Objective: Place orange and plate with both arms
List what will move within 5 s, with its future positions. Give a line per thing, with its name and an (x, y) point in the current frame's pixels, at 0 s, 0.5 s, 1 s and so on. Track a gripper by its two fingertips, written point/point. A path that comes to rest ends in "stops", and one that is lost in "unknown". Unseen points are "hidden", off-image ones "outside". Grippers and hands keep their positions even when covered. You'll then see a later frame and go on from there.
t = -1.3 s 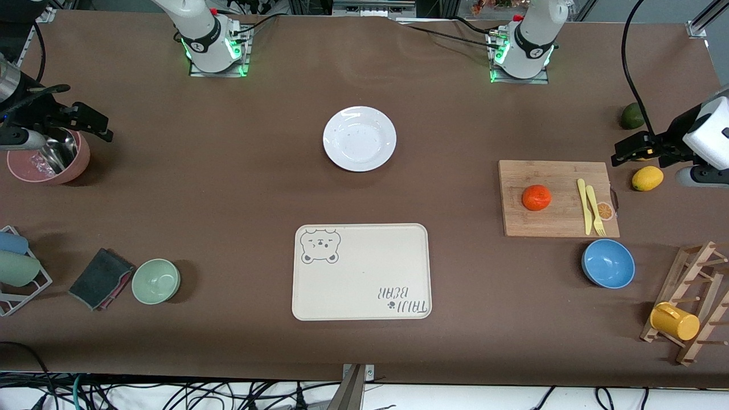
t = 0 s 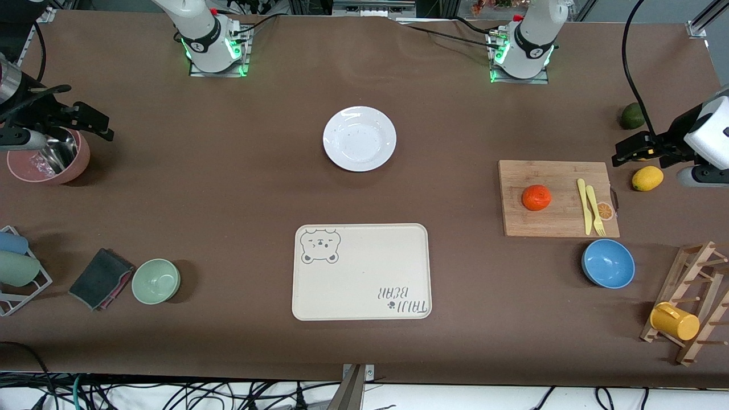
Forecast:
orange: (536, 197) (536, 197) (536, 197) (536, 197) (536, 197) (536, 197) (536, 197) (536, 197) (536, 197) (536, 197) (521, 193)
robot's left gripper: (615, 162)/(659, 163) (614, 162)/(658, 164) (615, 162)/(658, 164) (615, 163)/(660, 164) (586, 171)/(628, 175) (562, 193)/(598, 195) (546, 206)/(580, 208) (535, 207)/(566, 209) (527, 203)/(557, 205) (525, 201)/(549, 202) (523, 204)/(544, 204)

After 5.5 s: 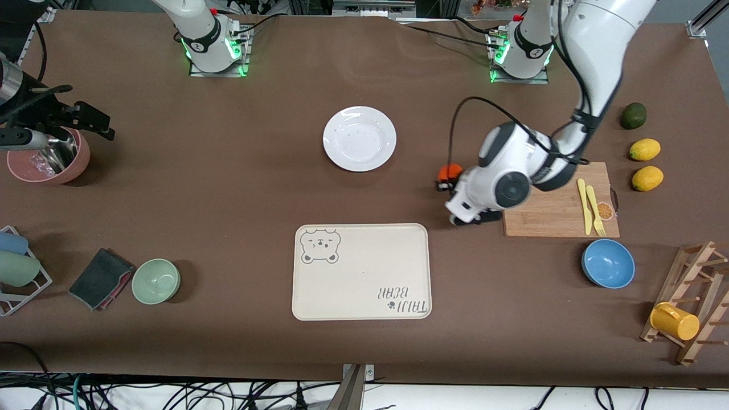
orange: (451, 175) (406, 155) (361, 136) (356, 140) stops
robot's left gripper: (440, 182)/(461, 179) (376, 149)/(395, 142) (346, 139)/(364, 130) (349, 152)/(370, 140) (413, 183)/(442, 168) (537, 220)/(569, 212) (604, 224)/(638, 214) (612, 212)/(649, 202) (619, 183)/(662, 180) (621, 160)/(668, 161) (618, 163)/(664, 163)
robot's right gripper: (69, 137)/(111, 136) (69, 137)/(111, 136) (69, 137)/(111, 136) (69, 136)/(111, 136) (70, 136)/(112, 135) (126, 116)/(161, 110) (218, 138)/(240, 134) (300, 157)/(318, 151) (311, 152)/(325, 141) (320, 146)/(333, 136) (332, 141)/(337, 137)

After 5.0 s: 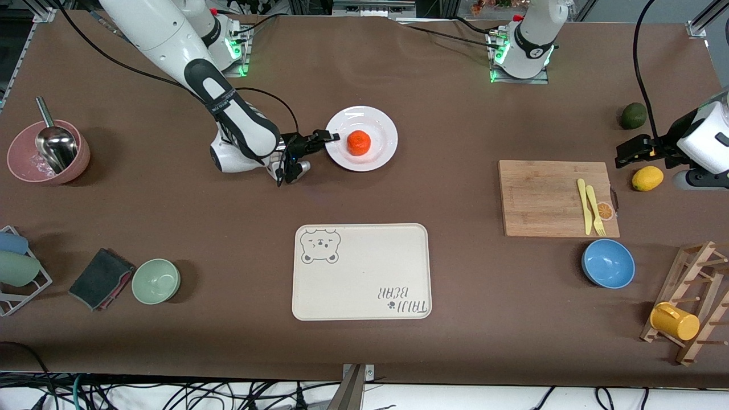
orange: (359, 142) (360, 155) (361, 169) (359, 216) (359, 251) (362, 260) (365, 270) stops
white plate: (362, 139) (363, 151) (364, 163) (364, 210) (365, 244) (368, 254) (372, 263) stops
robot's right gripper: (332, 141)/(338, 136) (337, 143)/(338, 143) (337, 158)/(337, 157) (327, 206)/(328, 206) (338, 248)/(339, 248) (343, 256)/(345, 255) (319, 265)/(337, 255) (283, 268)/(307, 249) (212, 226)/(240, 203) (170, 161)/(208, 157) (153, 155)/(194, 154)

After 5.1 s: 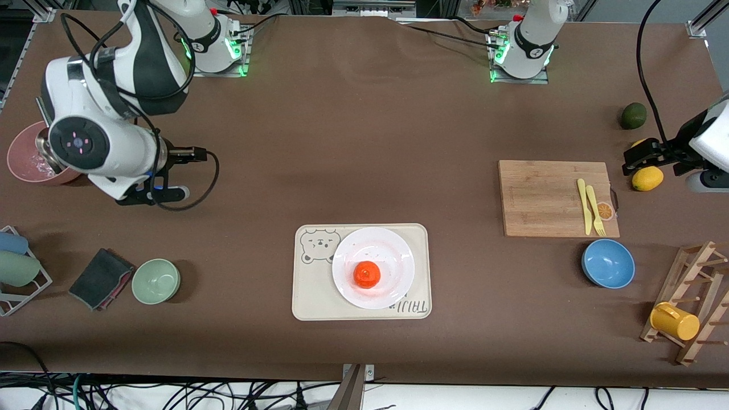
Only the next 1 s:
robot's right gripper: (156, 160)/(196, 158) (89, 147)/(128, 147) (48, 144)/(91, 145)

